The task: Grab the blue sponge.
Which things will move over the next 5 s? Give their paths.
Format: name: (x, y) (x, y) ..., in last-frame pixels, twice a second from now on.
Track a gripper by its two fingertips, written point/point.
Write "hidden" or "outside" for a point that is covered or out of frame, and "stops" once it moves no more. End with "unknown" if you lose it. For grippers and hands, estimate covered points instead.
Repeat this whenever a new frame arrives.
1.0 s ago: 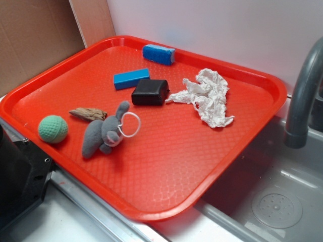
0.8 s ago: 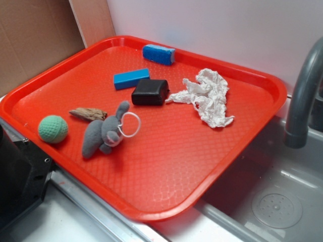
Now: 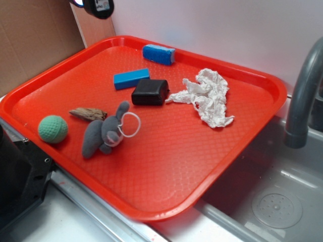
blue sponge: (159, 54) (159, 54) (159, 54) (159, 54) (159, 55) (158, 55) (158, 55) (155, 58) (152, 61) stops
robot's right gripper: (90, 6)/(107, 14) (89, 6)/(106, 14) outside/(138, 9) (142, 5)/(156, 16) (146, 6)/(160, 19) (156, 29)/(170, 42) (160, 41)/(174, 55) (159, 47)/(172, 56) (135, 40)/(143, 43) (119, 22)/(130, 22) (134, 43)/(162, 28)

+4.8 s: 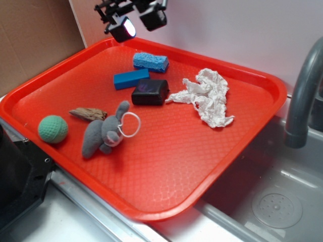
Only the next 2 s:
blue sponge: (151, 62) (151, 62) (148, 62) (127, 35) (114, 20)
smooth blue block: (132, 79) (132, 79) (132, 80) (127, 82) (124, 83)
robot's right gripper: (134, 36)/(156, 27) (131, 52)/(160, 34) (136, 68)/(163, 58) (143, 69)/(167, 66) (102, 6)/outside

